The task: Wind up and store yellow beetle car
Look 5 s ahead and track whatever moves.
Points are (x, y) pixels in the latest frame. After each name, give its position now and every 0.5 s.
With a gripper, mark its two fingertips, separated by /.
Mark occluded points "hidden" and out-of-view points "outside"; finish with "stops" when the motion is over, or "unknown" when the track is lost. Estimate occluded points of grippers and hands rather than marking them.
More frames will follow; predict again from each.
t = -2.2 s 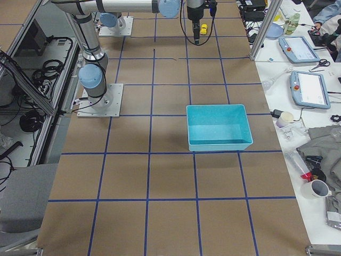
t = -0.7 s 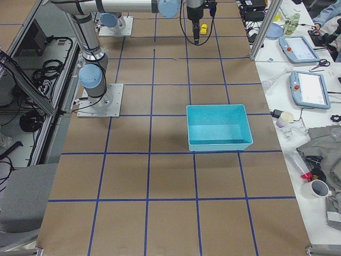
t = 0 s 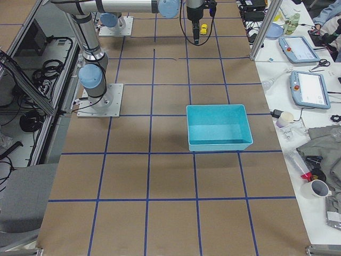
robot's left gripper: outside outside/(186, 0) outside/(190, 1) outside/(199, 3) (194, 5)/(204, 9) (195, 13)/(207, 15) (197, 19)/(207, 21) (198, 24)/(209, 26) (199, 27)/(209, 29) (199, 27)/(209, 28) (202, 27)/(207, 28)

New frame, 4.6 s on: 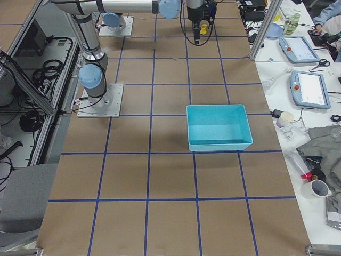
yellow beetle toy car: (204, 29) (205, 30) (206, 32) (207, 34) (206, 36) (206, 35) (205, 33) (205, 30) (204, 26) (202, 23) (202, 28)
robot's left gripper: (199, 27)/(208, 28) (202, 27)/(207, 28) (204, 29)/(209, 29) (204, 34)/(209, 33) (204, 36)/(209, 36) (203, 37)/(208, 37) (203, 34)/(208, 34) (203, 29)/(208, 29) (201, 25)/(206, 25) (200, 21)/(205, 21) (198, 18)/(203, 18)

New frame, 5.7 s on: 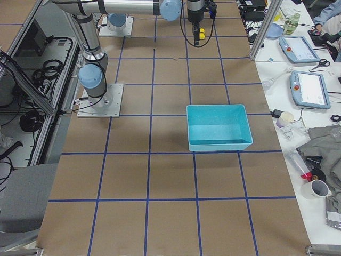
yellow beetle toy car: (202, 34) (201, 60) (201, 87) (200, 100) (200, 100) (200, 100) (200, 100) (201, 99) (204, 96) (207, 94) (211, 101)
robot's left gripper: (199, 10)/(210, 10) outside outside outside outside outside stops
robot's right gripper: (196, 35)/(197, 45) (196, 35)/(196, 46) (195, 35)/(196, 46) (196, 39)/(200, 49) (192, 52)/(200, 61) (194, 71)/(206, 79) (192, 87)/(206, 89) (194, 97)/(207, 95) (196, 100)/(205, 98) (200, 97)/(207, 96) (210, 89)/(217, 88)

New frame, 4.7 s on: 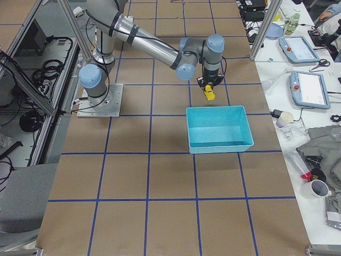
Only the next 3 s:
yellow beetle toy car: (209, 93) (213, 108) (217, 123) (216, 129) (214, 131) (212, 132) (210, 132)
robot's right gripper: (204, 91)/(211, 90) (212, 102)/(220, 102) (214, 122)/(221, 122) (212, 126)/(219, 126) (206, 129)/(215, 130) (206, 118)/(223, 120) (207, 79)/(223, 84)

